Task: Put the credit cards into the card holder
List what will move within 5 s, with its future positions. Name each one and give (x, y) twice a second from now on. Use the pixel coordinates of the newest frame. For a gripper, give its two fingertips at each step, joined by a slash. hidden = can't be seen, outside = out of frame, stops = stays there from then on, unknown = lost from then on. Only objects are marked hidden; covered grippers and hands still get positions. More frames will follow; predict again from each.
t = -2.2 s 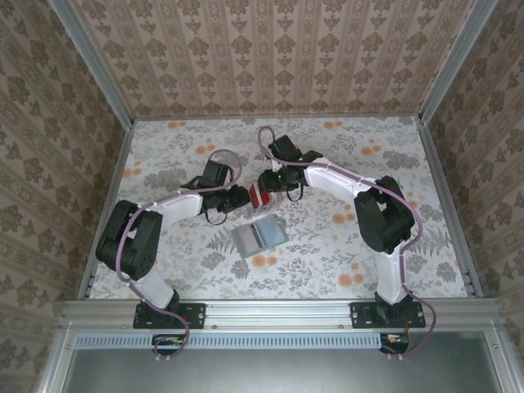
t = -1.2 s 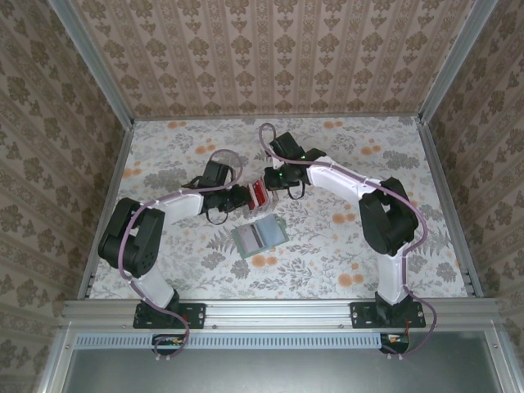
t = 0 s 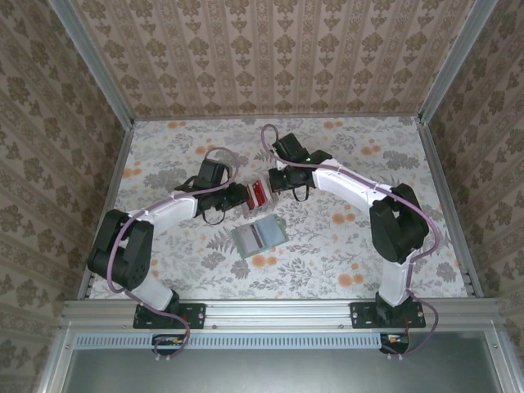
red credit card: (269, 188) (268, 188) (268, 188) (267, 188) (267, 189) (268, 188) (272, 185) (272, 204) (266, 234) stops
robot's left gripper: (241, 199)/(247, 196) (241, 199)/(247, 196) (241, 199)/(247, 196) (241, 199)/(247, 196) (240, 201)/(246, 199) (240, 201)/(245, 199) (239, 202)/(245, 199) (230, 219)/(236, 216) (233, 236)/(239, 233) stops
robot's right gripper: (275, 183)/(275, 183) (270, 185)/(271, 185) (272, 185)/(273, 184) (268, 183)/(269, 183) (270, 187)/(271, 187) (273, 188)/(274, 188) (276, 181)/(276, 181) (276, 203)/(276, 203) (270, 231)/(270, 231) stops

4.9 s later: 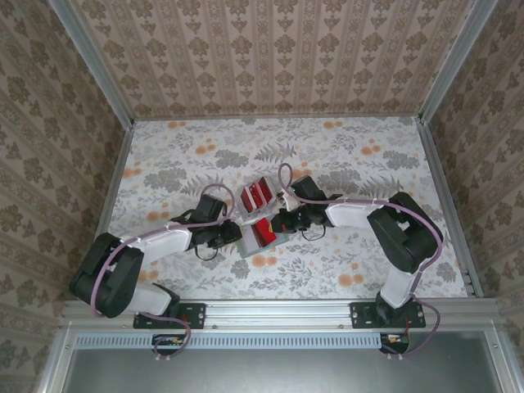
red credit card: (265, 231) (267, 230) (266, 231) (262, 233) (258, 236) (253, 238) (252, 242) (250, 246) (250, 246) (250, 246) hidden
green card holder wallet: (260, 236) (260, 236) (260, 236) (259, 237) (259, 239) (258, 241) (258, 244) (258, 248) stops
robot's right gripper: (271, 229)/(271, 229) (274, 229)/(274, 229) (274, 229)/(274, 229) (267, 231)/(267, 231) (263, 236)/(263, 236) (258, 239)/(258, 239) (250, 245)/(257, 244) (274, 226)/(285, 224) (286, 254)/(296, 249) (282, 249)/(285, 247) (280, 237)/(281, 237)

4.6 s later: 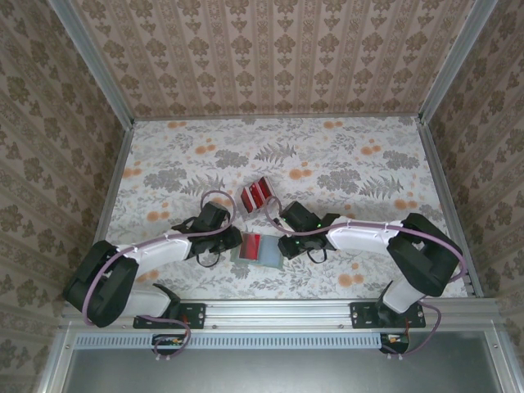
green card holder wallet: (258, 249) (254, 248) (250, 247) (246, 246) (246, 245) (246, 245) (244, 245) (253, 243) (292, 234) (289, 236) (288, 236)
robot's left gripper: (234, 241)/(238, 239) (236, 240)/(240, 239) (231, 240)/(236, 238) (202, 242)/(208, 238) (213, 232)/(218, 229) (240, 229)/(246, 228) (231, 246)/(231, 246) (230, 245)/(230, 245) (215, 246)/(218, 245) (214, 244)/(218, 243) (233, 234)/(236, 233)
robot's right gripper: (283, 248)/(285, 247) (277, 236)/(278, 236) (241, 231)/(243, 230) (224, 245)/(233, 239) (237, 230)/(249, 224) (257, 236)/(268, 233) (248, 242)/(260, 240) (240, 241)/(243, 241) (303, 224)/(307, 222) (273, 240)/(288, 228) (297, 219)/(309, 216)

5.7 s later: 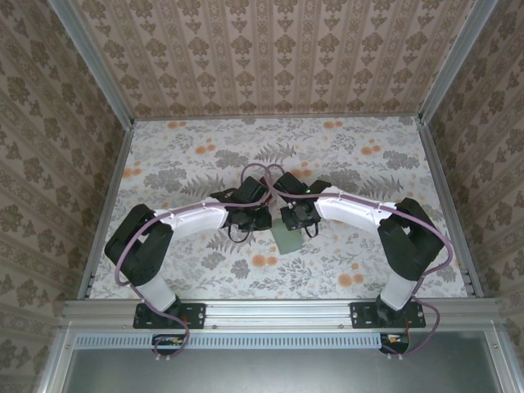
robot's left gripper: (264, 225)/(268, 224) (265, 225)/(268, 224) (268, 231)/(272, 230) (273, 231)/(277, 231) (273, 231)/(277, 231) (274, 231)/(277, 231) (276, 230)/(279, 230) (276, 230)/(279, 230) (274, 230)/(279, 230) (224, 192)/(238, 189) (143, 205)/(171, 192)
robot's right gripper: (291, 223)/(298, 221) (296, 223)/(299, 223) (299, 226)/(300, 226) (292, 230)/(292, 230) (289, 231)/(289, 231) (288, 234)/(288, 234) (289, 237)/(289, 237) (290, 238)/(290, 238) (289, 236)/(292, 236) (305, 198)/(323, 196) (351, 186)/(377, 187)

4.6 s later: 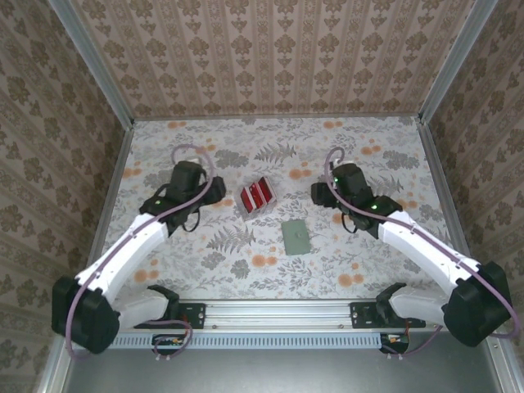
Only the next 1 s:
robot's left gripper: (201, 190)/(219, 185) (142, 207)/(172, 196) (144, 201)/(172, 193)
robot's right gripper: (317, 188)/(338, 187) (357, 186)/(382, 188) (358, 179)/(387, 182)

